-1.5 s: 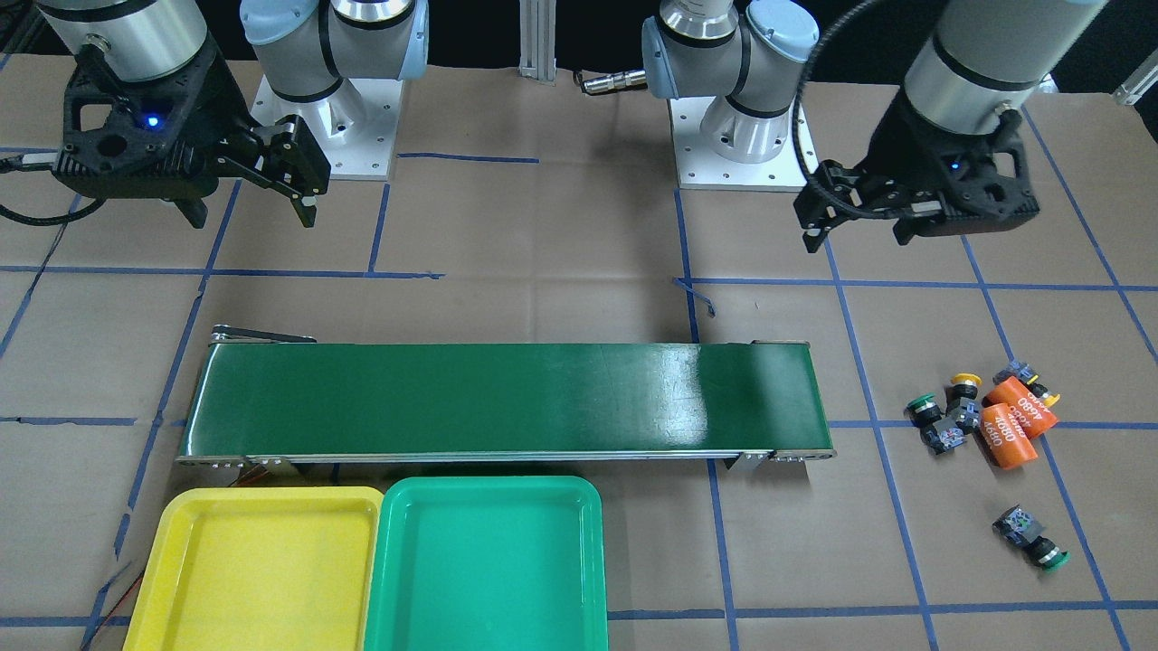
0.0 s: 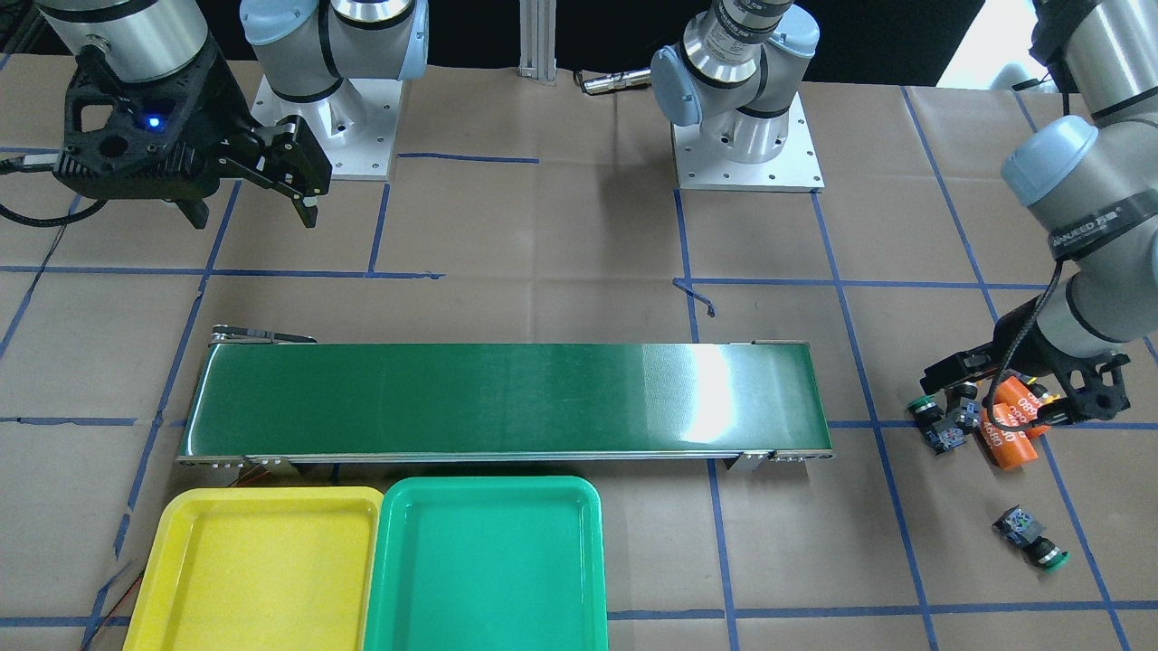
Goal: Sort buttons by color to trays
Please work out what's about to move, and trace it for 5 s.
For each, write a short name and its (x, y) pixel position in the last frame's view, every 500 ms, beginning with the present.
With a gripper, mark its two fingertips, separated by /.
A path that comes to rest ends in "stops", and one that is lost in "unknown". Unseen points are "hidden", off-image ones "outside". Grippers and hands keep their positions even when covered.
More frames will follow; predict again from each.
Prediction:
green-capped push button: (935, 425) (935, 425) (937, 426) (938, 426) (939, 427) (939, 427) (937, 426) (933, 424) (884, 412) (799, 391) (757, 391)
robot's left gripper: (967, 385)/(916, 398) (970, 400)/(916, 415) (958, 403)/(907, 421) (950, 403)/(900, 424) (939, 403)/(898, 421) (928, 403)/(895, 417) (932, 410)/(908, 419) (937, 411)/(916, 417) (893, 388)/(866, 386) (825, 381)/(803, 364) (740, 390)/(731, 368)
robot's right gripper: (309, 221)/(209, 221) (309, 221)/(209, 221) (309, 221)/(209, 221) (309, 221)/(209, 221) (310, 221)/(209, 221) (310, 222)/(210, 222) (310, 222)/(210, 223) (310, 223)/(210, 224) (310, 223)/(208, 228) (315, 223)/(227, 270) (317, 233)/(269, 303)

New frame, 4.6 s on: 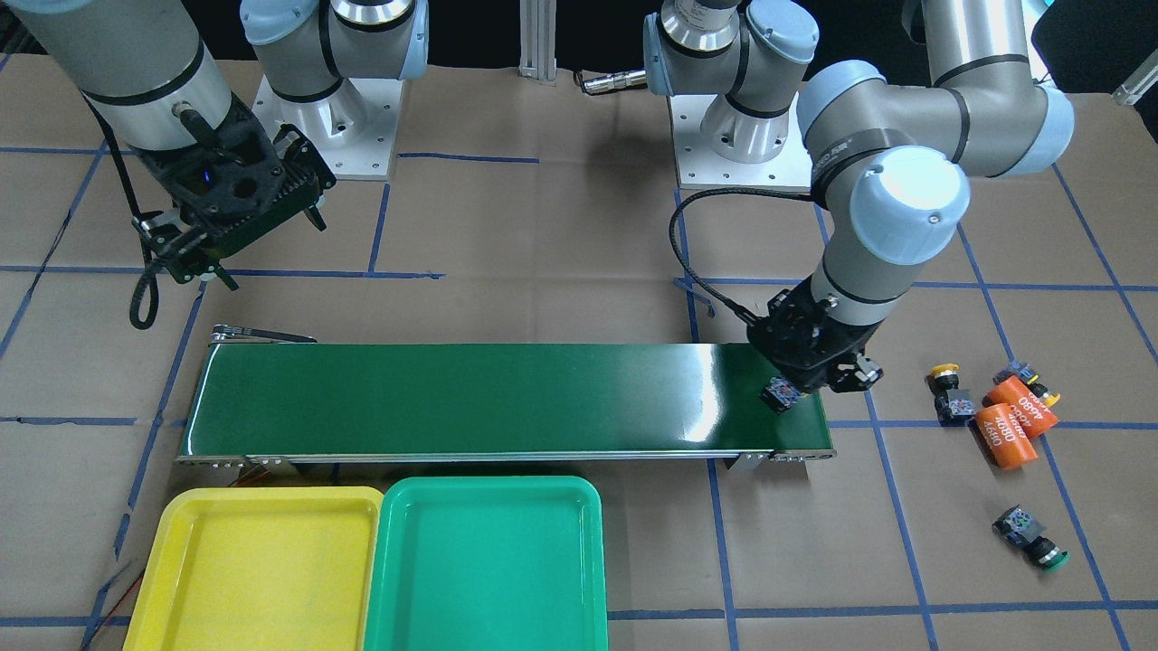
green-capped push button: (789, 389) (753, 391) (717, 393) (683, 394) (653, 394) (618, 393) (584, 392) (551, 392) (517, 392) (466, 406) (447, 443)
yellow-capped push button: (950, 394) (950, 394) (950, 394) (950, 394) (950, 394) (950, 394) (951, 395) (952, 395) (953, 396) (939, 397) (893, 395)
robot's left gripper: (814, 381)/(794, 364) (733, 395)/(725, 373) (712, 421)/(708, 392) (783, 433)/(760, 373) (927, 420)/(870, 370) (1002, 389)/(928, 373) (988, 377)/(926, 383) (972, 379)/(915, 387) (954, 387)/(927, 390) (958, 385)/(935, 384) (892, 385)/(868, 374)
robot's right gripper: (315, 226)/(232, 276) (317, 233)/(275, 304) (321, 248)/(297, 321) (331, 250)/(309, 322) (363, 248)/(346, 319) (403, 295)/(391, 365) (484, 335)/(484, 400) (504, 362)/(506, 425) (486, 364)/(488, 426) (455, 385)/(453, 432) (418, 406)/(416, 434)

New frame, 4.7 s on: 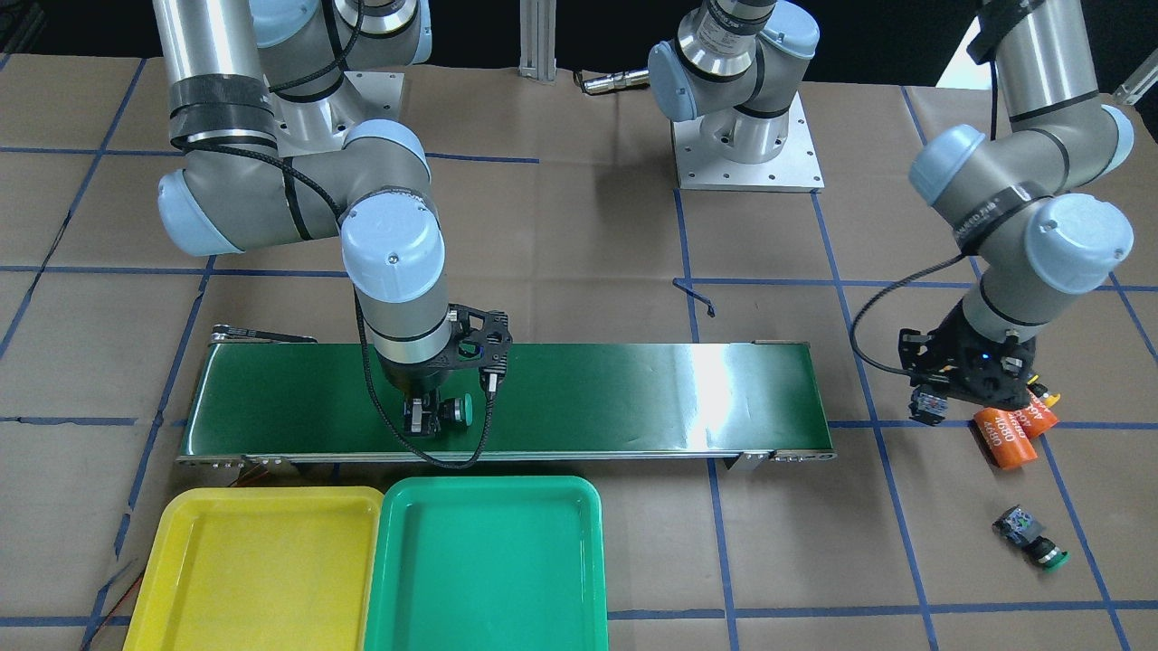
green-capped push button: (441, 412) (451, 469) (460, 526) (470, 567) (482, 571) stops
yellow-capped push button: (932, 398) (860, 393) (789, 388) (729, 385) (700, 385) (666, 385) (618, 385) (571, 385) (531, 385) (494, 387) (461, 396)
robot's left gripper: (939, 386)/(914, 380) (841, 388)/(820, 373) (763, 390)/(752, 369) (768, 399)/(750, 364) (882, 408)/(835, 354) (976, 393)/(914, 350) (1025, 393)/(956, 375) (1042, 419)/(976, 413) (1030, 433)/(968, 429) (1020, 433)/(965, 430) (1009, 434)/(975, 432)
robot's right gripper: (435, 400)/(433, 430) (411, 420)/(408, 450) (427, 509)/(424, 542) (470, 556)/(468, 594) (453, 503)/(447, 579) (424, 385)/(418, 462) (440, 331)/(432, 406) (529, 333)/(523, 401) (530, 353)/(535, 417) (493, 363)/(497, 426) (451, 384)/(451, 422)

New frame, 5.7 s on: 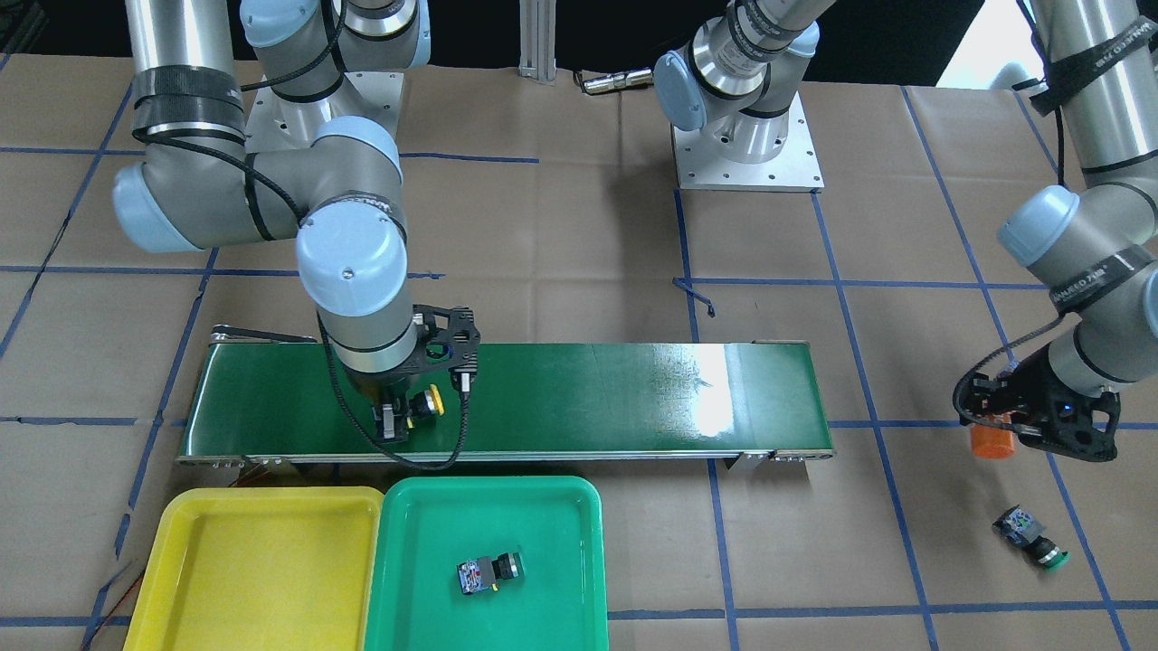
yellow-capped push button: (411, 409) (253, 518) (265, 538) (275, 552) stops
orange cylinder: (990, 430) (865, 421) (795, 404) (737, 392) (704, 389) (670, 386) (631, 385) (587, 385) (543, 385) (498, 385) (460, 385)
robot's left gripper: (962, 428)/(925, 411) (870, 433)/(845, 401) (775, 418)/(765, 383) (743, 410)/(735, 371) (771, 419)/(751, 355) (893, 417)/(858, 356) (972, 430)/(924, 374) (1033, 457)/(963, 425) (1076, 472)/(1005, 472) (1078, 498)/(1013, 513) (1073, 521)/(1012, 539)
robot's right gripper: (344, 421)/(343, 453) (244, 509)/(237, 546) (262, 537)/(253, 580) (259, 481)/(238, 563) (316, 341)/(296, 421) (381, 275)/(365, 347) (431, 292)/(415, 360) (430, 295)/(414, 362) (405, 247)/(395, 315) stops

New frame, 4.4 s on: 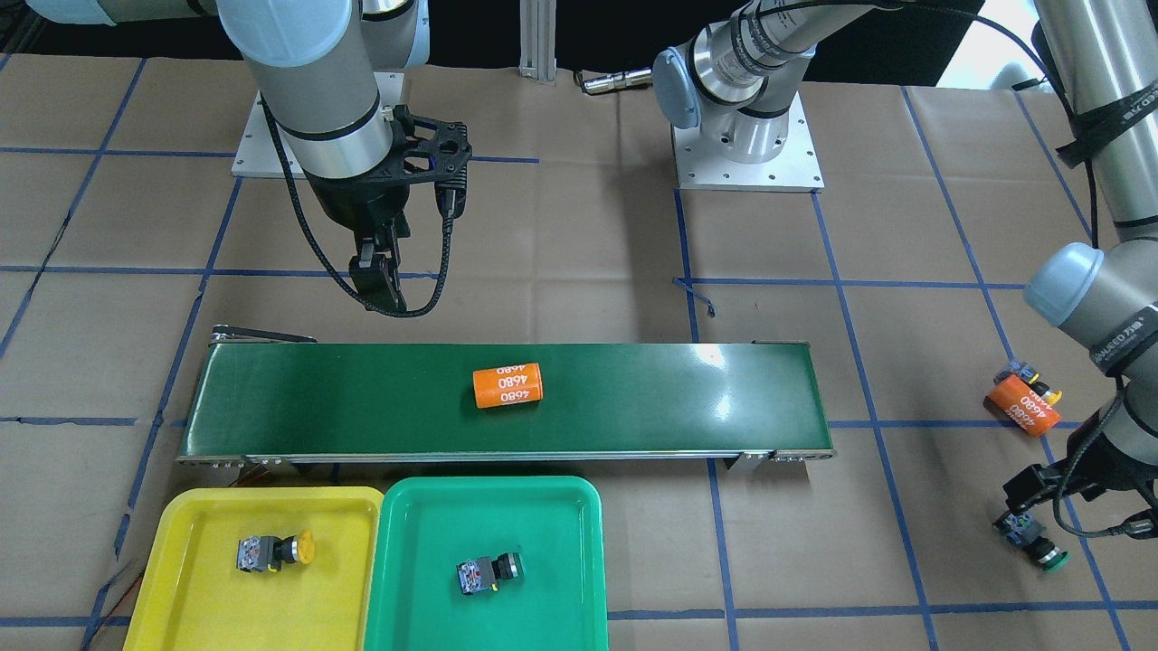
orange cylinder: (507, 385) (468, 385) (430, 385) (390, 385) (349, 385) (309, 385) (272, 385) (236, 384) (199, 383) (112, 412) (112, 412)
green-capped push button: (1030, 537) (1030, 537) (1030, 537) (991, 519) (930, 490) (869, 461) (802, 437) (735, 412) (668, 388) (612, 387) (581, 387)
robot's left gripper: (1080, 494)/(1014, 507) (1074, 516)/(1013, 534) (1058, 532)/(1007, 547) (1055, 541)/(1025, 547) (1024, 520)/(986, 514) (890, 471)/(859, 449) (753, 424)/(741, 396) (683, 397)/(682, 369) (734, 416)/(723, 355) (883, 413)/(852, 353) (950, 412)/(930, 351)

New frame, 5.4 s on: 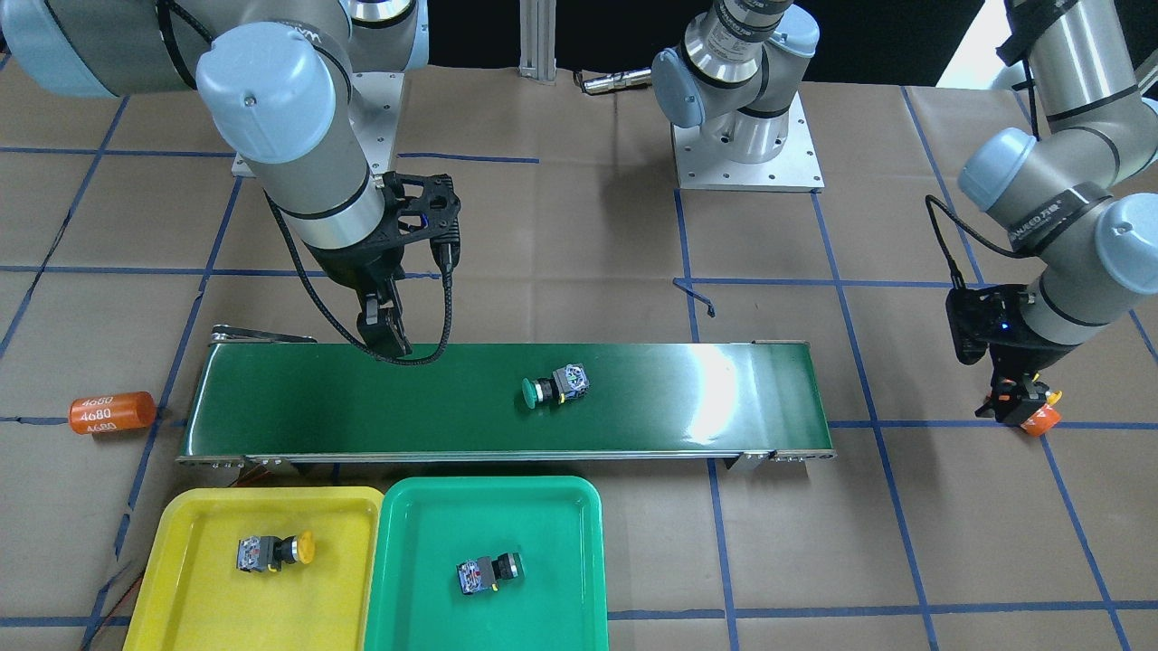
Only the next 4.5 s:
green-capped push button: (555, 387) (515, 387) (474, 387) (433, 386) (391, 385) (348, 396) (296, 408) (295, 462) (379, 540) (492, 615)
robot's left gripper: (987, 413)/(977, 354) (1017, 428)/(1015, 371) (1023, 431)/(1022, 376) (1008, 428)/(1008, 375) (1001, 432)/(1002, 379) (997, 438)/(996, 387) (989, 438)/(988, 400) stops
robot's right gripper: (402, 294)/(407, 362) (432, 327)/(430, 395) (482, 354)/(481, 420) (451, 359)/(454, 423) (396, 361)/(396, 424) (367, 374)/(366, 416) (311, 392)/(310, 422) (305, 458)/(301, 491) (416, 567)/(415, 603) (506, 601)/(509, 636)

